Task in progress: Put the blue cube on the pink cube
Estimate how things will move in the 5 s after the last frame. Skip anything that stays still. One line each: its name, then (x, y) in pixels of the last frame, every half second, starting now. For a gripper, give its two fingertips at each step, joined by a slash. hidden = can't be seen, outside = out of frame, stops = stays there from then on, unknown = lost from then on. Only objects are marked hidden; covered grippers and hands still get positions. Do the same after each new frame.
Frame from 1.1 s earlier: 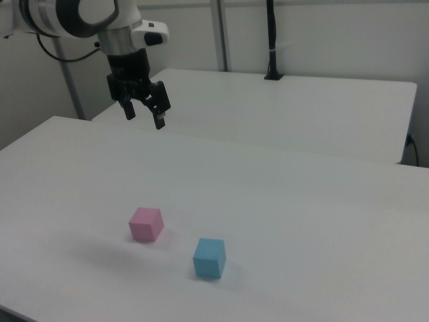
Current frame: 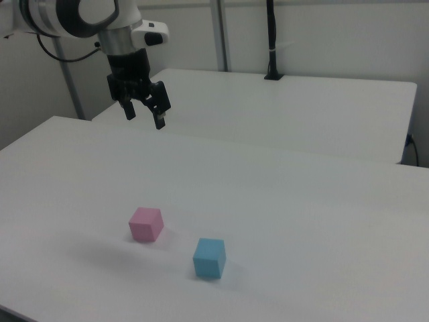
blue cube: (210, 258) (210, 258) (210, 258) (210, 258) (209, 258) (204, 257) (176, 227) (145, 194) (145, 197) (145, 201) (145, 204)
gripper: (161, 127)/(134, 119) (176, 137)/(140, 135) (196, 184)/(159, 179) (212, 227)/(177, 223) (224, 249)/(190, 244) (218, 258)/(196, 254) (186, 218)/(166, 216) (154, 194)/(137, 192) (150, 201)/(134, 199) (159, 199)/(132, 198) (158, 175)/(130, 174)

